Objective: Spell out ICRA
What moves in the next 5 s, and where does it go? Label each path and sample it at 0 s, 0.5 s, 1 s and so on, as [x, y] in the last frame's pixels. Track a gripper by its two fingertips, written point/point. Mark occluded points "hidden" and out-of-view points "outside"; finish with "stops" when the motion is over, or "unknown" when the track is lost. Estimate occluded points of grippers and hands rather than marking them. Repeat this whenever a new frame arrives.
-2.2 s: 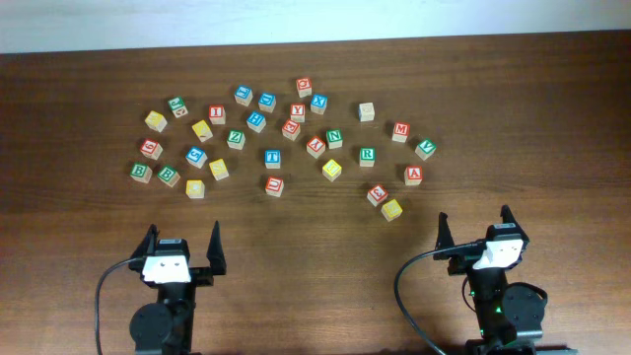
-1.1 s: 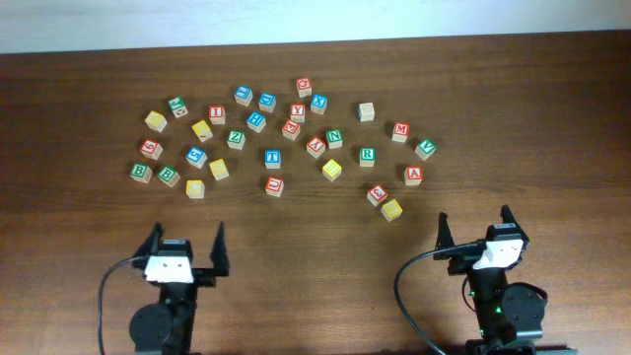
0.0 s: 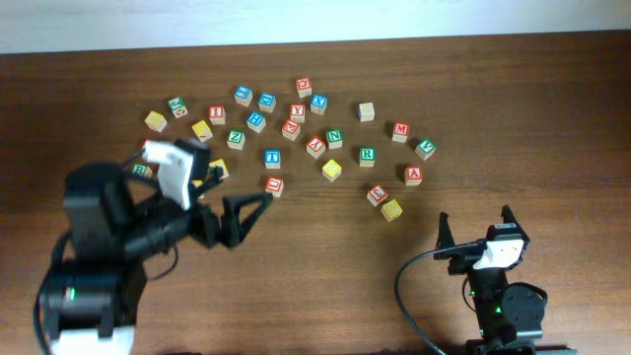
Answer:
robot's left gripper: [222, 170]/[264, 193] [229, 192]/[278, 204] [230, 188]/[279, 197] [235, 179]/[284, 184] [237, 179]/[285, 180] [220, 171]/[269, 165] [236, 185]/[281, 176] [235, 178]/[277, 173] [196, 173]/[242, 155] [222, 178]/[269, 166] [172, 194]/[214, 171]

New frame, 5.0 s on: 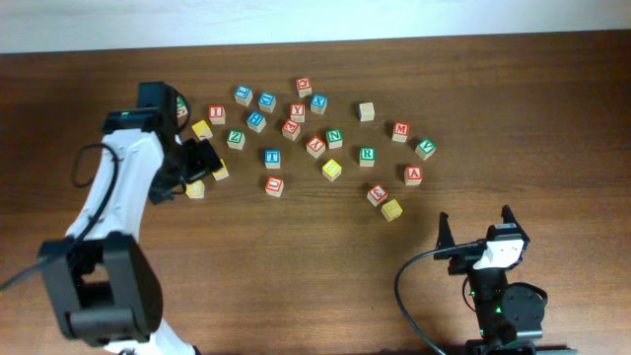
red letter I block: [217, 114] [217, 114] [217, 114] [217, 114] [217, 114] [218, 114] [218, 114] [219, 113] [220, 106] [253, 138] [279, 199]
robot's left gripper: [172, 194]/[214, 171] [156, 202]/[200, 174] [118, 224]/[154, 183] [178, 111]/[223, 94] [196, 105]/[233, 102] [207, 113]/[227, 111] [212, 111]/[223, 110] [213, 111]/[222, 110] [215, 102]/[223, 101] [232, 136]/[241, 135] [268, 195]/[276, 196]

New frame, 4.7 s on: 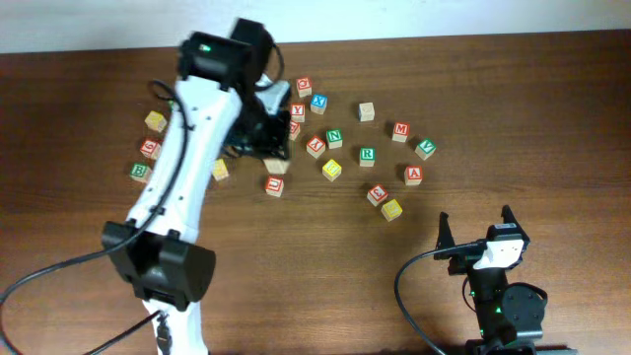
red letter I block: [277, 163] [281, 224] [284, 225] stops
robot's left gripper: [271, 153]/[279, 153] [277, 219]/[284, 219] [277, 221]/[287, 221] [274, 226]/[286, 226] [276, 227]/[293, 228] [260, 200]/[292, 199] [157, 170]/[211, 152] [161, 177]/[214, 160] [167, 197]/[219, 180] [174, 181]/[224, 162] [139, 183]/[186, 156]

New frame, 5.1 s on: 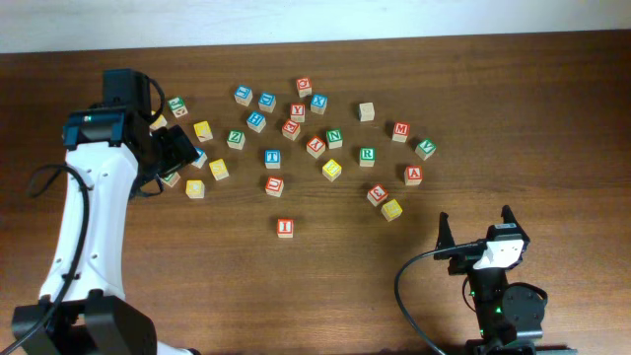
yellow letter C block: [195, 189] [195, 189] [195, 189] [196, 189] [198, 189] [199, 188] [241, 184] [300, 200] hidden hidden hidden
robot's left gripper: [139, 185]/[186, 158] [168, 189]/[213, 172] [183, 189]/[216, 184] [183, 186]/[217, 185] [188, 192]/[211, 190] [193, 189]/[206, 188] [208, 177]/[217, 176] [303, 204]/[313, 204] [306, 209]/[318, 209] [302, 229]/[314, 229] [301, 225]/[313, 225]

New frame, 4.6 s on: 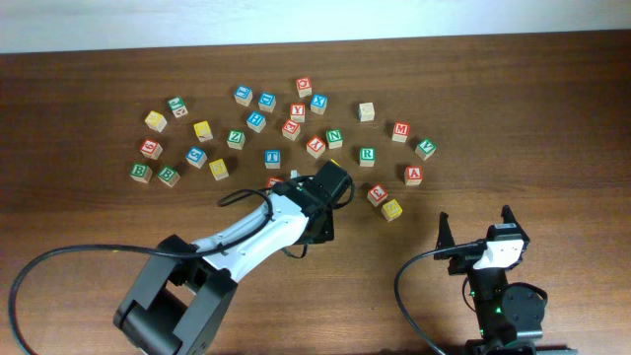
robot's left gripper: [301, 231]/[313, 230] [301, 225]/[313, 225] [299, 223]/[310, 222] [298, 223]/[312, 223] [297, 223]/[313, 223] [278, 190]/[304, 185] [145, 212]/[189, 181] [134, 222]/[177, 188] [121, 227]/[159, 188] stops
robot's right gripper: [443, 214]/[495, 211] [443, 214]/[495, 211] [443, 214]/[495, 211] [443, 214]/[495, 211] [443, 214]/[495, 211] [443, 214]/[495, 211] [443, 214]/[495, 211] [443, 214]/[495, 211] [401, 241]/[434, 215] [440, 298]/[459, 232] [450, 236]/[505, 192]

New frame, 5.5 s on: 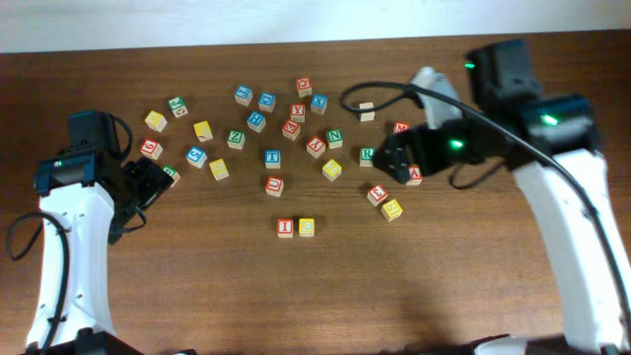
robot's right gripper: [372, 160]/[412, 144] [358, 150]/[388, 150] [354, 154]/[378, 154] [355, 156]/[371, 154] [357, 159]/[369, 158] [356, 141]/[377, 140] [356, 160]/[373, 159] [360, 160]/[370, 160] [352, 185]/[365, 183] [324, 230]/[335, 230] [321, 229]/[336, 229]

